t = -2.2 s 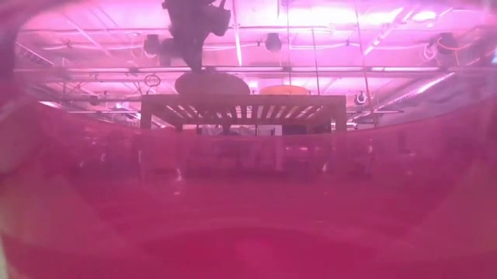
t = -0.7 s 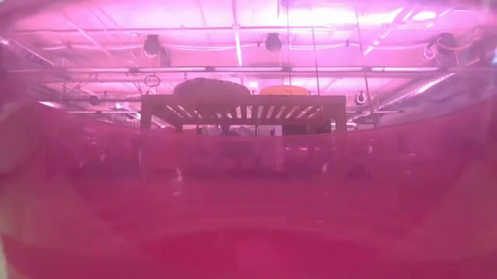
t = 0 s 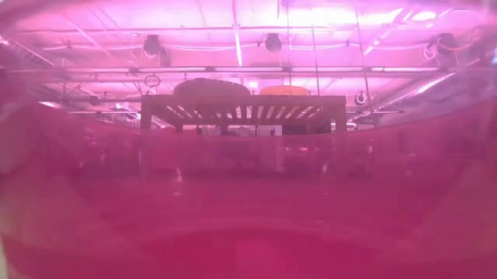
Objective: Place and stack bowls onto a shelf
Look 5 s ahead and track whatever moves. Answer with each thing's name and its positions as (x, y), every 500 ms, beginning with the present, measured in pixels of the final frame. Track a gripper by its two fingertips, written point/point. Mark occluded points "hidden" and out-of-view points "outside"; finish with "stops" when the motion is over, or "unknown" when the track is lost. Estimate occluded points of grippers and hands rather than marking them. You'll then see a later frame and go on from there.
robot's right gripper: outside outside outside outside/(466, 14) outside outside outside outside outside outside outside

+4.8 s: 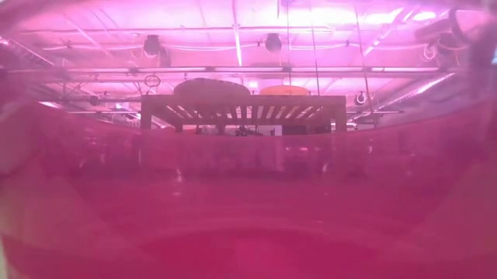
red translucent bowl: hidden (467, 33) (389, 16) (316, 7) (286, 25) (285, 52) (292, 63) (294, 67) (291, 74) (287, 84) (285, 88)
robot's right gripper: outside outside (377, 8)/(377, 8) (313, 12)/(313, 12) (292, 36)/(292, 36) (288, 64)/(288, 64) (300, 74)/(300, 74) (300, 75)/(300, 75) (295, 85)/(295, 85) (293, 82)/(294, 83) (291, 48)/(293, 51)

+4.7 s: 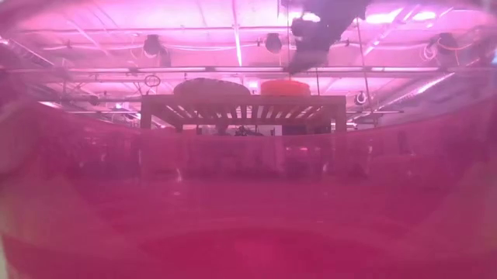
patterned bowl: hidden hidden hidden hidden hidden hidden hidden hidden hidden (449, 110) (385, 57)
robot's right gripper: (290, 71)/(292, 73) (301, 25)/(302, 28) (340, 10)/(338, 14) (395, 20)/(388, 28) (474, 64)/(457, 73) outside outside outside outside outside (421, 38)/(421, 38)

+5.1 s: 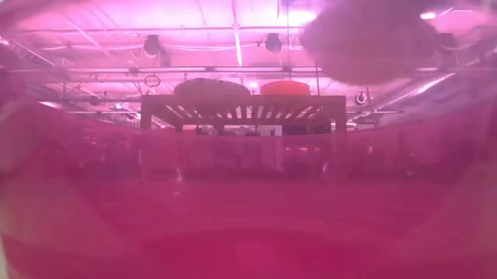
patterned bowl: (369, 43) (299, 11) (271, 32) (242, 53) (214, 74) (214, 80) (215, 86) stops
robot's left gripper: outside outside outside outside outside outside outside outside outside (53, 8)/outside outside/(1, 74)
robot's right gripper: (402, 15)/(402, 15) outside outside (225, 41)/(225, 41) (224, 73)/(224, 73) (224, 76)/(224, 76) (216, 37)/(215, 38) outside outside outside outside

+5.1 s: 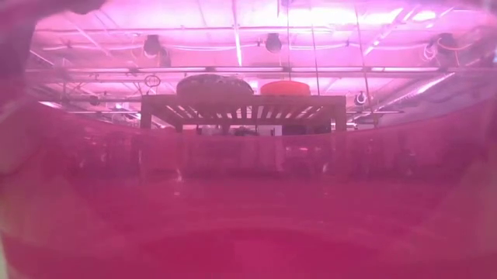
patterned bowl: hidden hidden hidden hidden hidden (103, 64) (145, 52) (183, 48) (203, 70) (211, 79) (213, 77)
robot's left gripper: outside outside outside outside outside (134, 20)/(135, 20) (180, 16)/(180, 16) (183, 38)/(183, 38) (202, 64)/(202, 64) (205, 74)/(205, 74) (206, 70)/(205, 71)

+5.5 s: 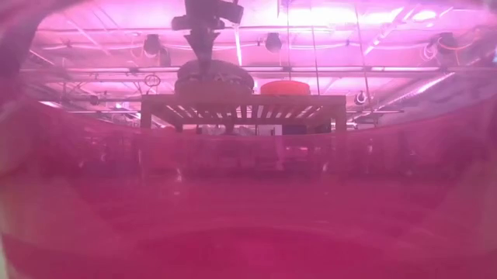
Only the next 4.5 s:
robot's left gripper: (207, 69)/(206, 69) (207, 66)/(205, 68) (206, 49)/(204, 51) outside outside outside stops
robot's right gripper: outside outside outside outside outside outside outside outside (248, 41)/(248, 77) (230, 60)/(233, 108)

